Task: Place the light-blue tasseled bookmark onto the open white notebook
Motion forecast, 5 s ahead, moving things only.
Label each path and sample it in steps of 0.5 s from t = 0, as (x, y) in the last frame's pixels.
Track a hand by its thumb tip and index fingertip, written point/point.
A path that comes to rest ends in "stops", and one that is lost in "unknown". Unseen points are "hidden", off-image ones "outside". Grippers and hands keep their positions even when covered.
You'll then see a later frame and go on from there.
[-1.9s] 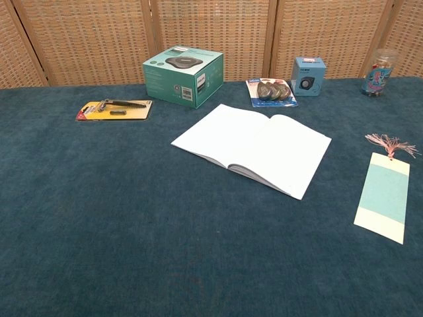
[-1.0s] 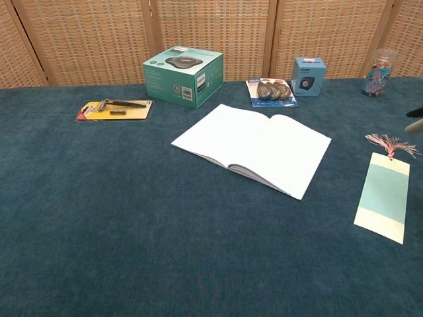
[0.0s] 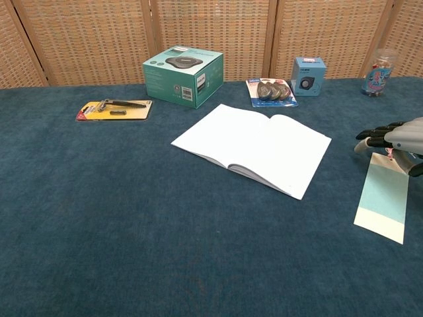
light-blue tasseled bookmark: (385, 192) (385, 192) (390, 193) (401, 195) (412, 203) (416, 207) stops
five-fingered robot hand: (395, 153)/(356, 151) (403, 154)/(367, 154) (416, 158)/(381, 156) (422, 165)/(405, 161) outside outside (422, 165)/(415, 146) (422, 195)/(395, 176) (422, 207)/(385, 186) (422, 215)/(380, 191) (422, 221)/(378, 195)

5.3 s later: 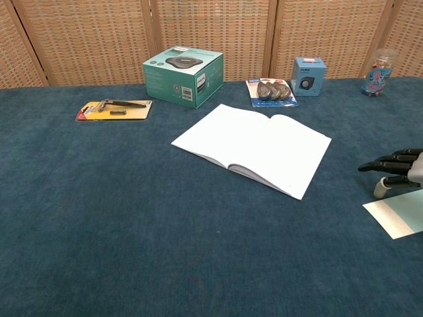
light-blue tasseled bookmark: (416, 207) (416, 207) (415, 210) (411, 188) (356, 125) (279, 99) (230, 119) (210, 140) stops
five-fingered robot hand: (422, 224)/(377, 197) (422, 226)/(379, 199) (422, 227)/(379, 202) (422, 206)/(373, 177) (366, 137)/(318, 109) (289, 107)/(244, 84) (242, 120)/(187, 94) (224, 129)/(163, 95) (215, 122)/(172, 96) (210, 129)/(180, 130) (216, 141)/(193, 146)

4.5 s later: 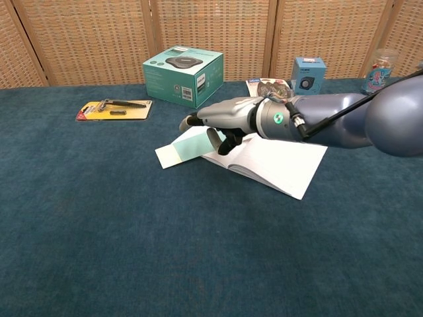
light-blue tasseled bookmark: (208, 142) (209, 143) (227, 138) (236, 136) (240, 135) (240, 135) (238, 135) (235, 138) (236, 138) (238, 136) (238, 135)
five-fingered robot hand: (210, 130)/(181, 131) (217, 142)/(194, 147) (242, 137)/(222, 143) (256, 134)/(237, 140) (262, 133)/(243, 140) (256, 128)/(236, 134) (251, 127)/(231, 133) (252, 134)/(233, 141) (254, 138)/(234, 144) (252, 130)/(232, 134) (295, 119)/(261, 80)

